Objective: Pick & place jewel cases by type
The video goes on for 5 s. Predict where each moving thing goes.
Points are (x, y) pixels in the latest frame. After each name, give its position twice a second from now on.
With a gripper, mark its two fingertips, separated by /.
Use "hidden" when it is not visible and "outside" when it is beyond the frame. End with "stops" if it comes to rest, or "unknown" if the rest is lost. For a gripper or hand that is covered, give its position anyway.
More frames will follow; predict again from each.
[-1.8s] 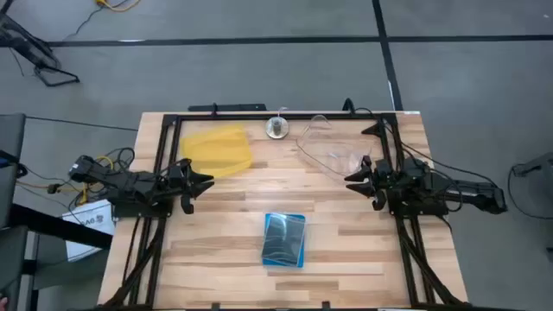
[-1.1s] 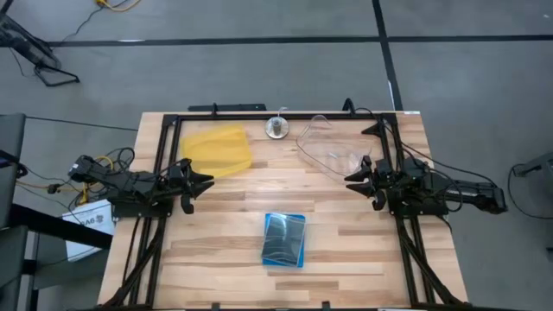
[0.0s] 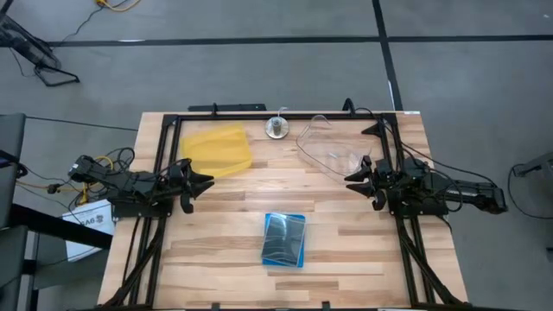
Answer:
robot's left gripper: (214, 180)/(215, 184) (214, 178)/(214, 180) (209, 167)/(207, 168) (224, 157)/(225, 160) (245, 170)/(247, 173) (248, 196)/(251, 197) (261, 219)/(264, 220) (257, 227)/(260, 229) (253, 227)/(256, 230) (259, 234)/(262, 237) (262, 240)/(268, 244)
robot's right gripper: (346, 186)/(344, 180) (346, 186)/(344, 180) (346, 186)/(344, 180) (350, 179)/(347, 176) (351, 175)/(349, 170) (326, 193)/(325, 187) (324, 208)/(325, 203) (325, 230)/(325, 230) (307, 242)/(307, 242) stops

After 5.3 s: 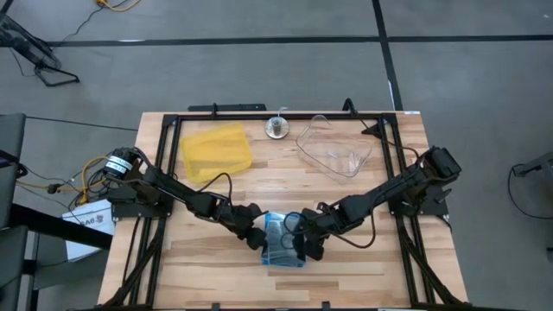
robot's left gripper: (262, 240)/(267, 245) (258, 240)/(263, 245) (258, 238)/(263, 243) (257, 240)/(262, 244) (254, 241)/(259, 246) (238, 218)/(242, 225) (228, 208)/(232, 215) stops
robot's right gripper: (306, 236)/(306, 236) (300, 230)/(300, 230) (299, 228)/(299, 228) (304, 224)/(304, 224) (312, 226)/(312, 226) (318, 247)/(321, 245) (311, 247)/(319, 244) (306, 248)/(312, 244) (303, 245)/(307, 242) (304, 246)/(307, 243) (307, 244)/(310, 243)

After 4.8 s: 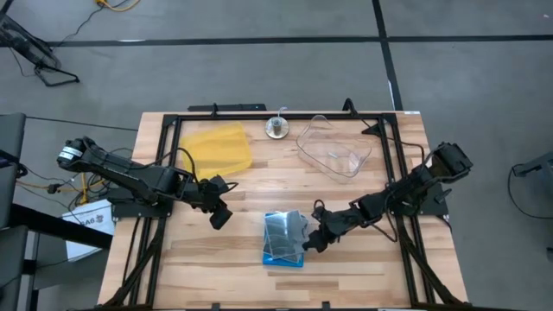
robot's right gripper: (305, 247)/(308, 245) (309, 244)/(311, 243) (308, 246)/(309, 245) (309, 245)/(309, 245) (319, 246)/(319, 246) (327, 243)/(327, 243) (316, 244)/(316, 244) (307, 244)/(307, 244) (304, 251)/(305, 250) stops

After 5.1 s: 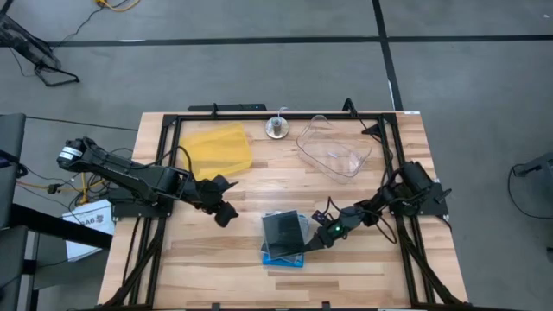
clear jewel case with black insert: (283, 234) (281, 221) (282, 176) (281, 146) (285, 124) (289, 121) (312, 102) (306, 100) (295, 98) (290, 101) (299, 112)
robot's left gripper: (233, 210)/(239, 216) (237, 202)/(243, 207) (236, 200)/(241, 205) (237, 198)/(242, 203) (237, 197)/(242, 202) (237, 197)/(242, 202) (237, 196)/(242, 200) (237, 195)/(242, 200) (237, 194)/(243, 198) (237, 187)/(243, 192) (237, 189)/(242, 194)
robot's right gripper: (302, 251)/(302, 251) (299, 236)/(298, 236) (295, 198)/(294, 197) (293, 164)/(293, 163) (298, 137)/(298, 135) (307, 136)/(307, 134) (339, 103)/(340, 101) (326, 114)/(327, 112) (302, 132)/(302, 131) (299, 131)/(299, 130) (321, 141)/(321, 141)

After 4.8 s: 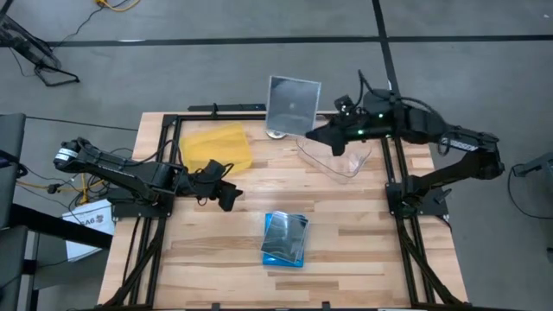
clear jewel case with black insert: (293, 106) (308, 122) hidden hidden (332, 149) (331, 150) (331, 152) stops
robot's right gripper: (306, 136)/(306, 136) (330, 140)/(331, 139) (325, 145)/(326, 143) (348, 149)/(350, 148) (358, 153)/(358, 152) (355, 154)/(356, 152) (350, 155)/(352, 152) (340, 168)/(342, 166) (335, 170)/(337, 168) (325, 164)/(329, 158) (314, 166)/(319, 162)

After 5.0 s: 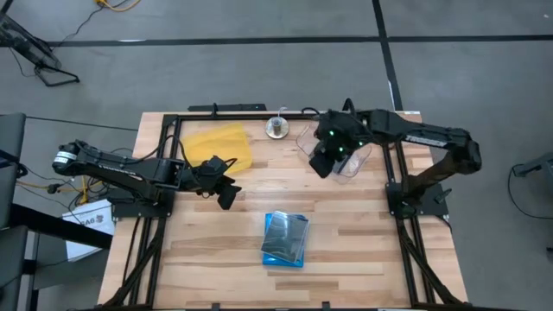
robot's left gripper: (236, 182)/(241, 189) (240, 188)/(245, 194) (253, 214)/(259, 219) (254, 226)/(261, 230) (253, 241)/(259, 244) (233, 228)/(235, 230) (229, 223)/(230, 222) (246, 244)/(249, 243) (260, 249)/(263, 248) stops
robot's right gripper: (314, 166)/(319, 162) (321, 202)/(327, 198) (326, 238)/(330, 233) (325, 234)/(327, 230) (320, 232)/(320, 232) (319, 240)/(319, 240) (309, 231)/(309, 231) (310, 226)/(310, 226) (310, 226)/(310, 226) (310, 235)/(310, 235) (305, 244)/(305, 244)

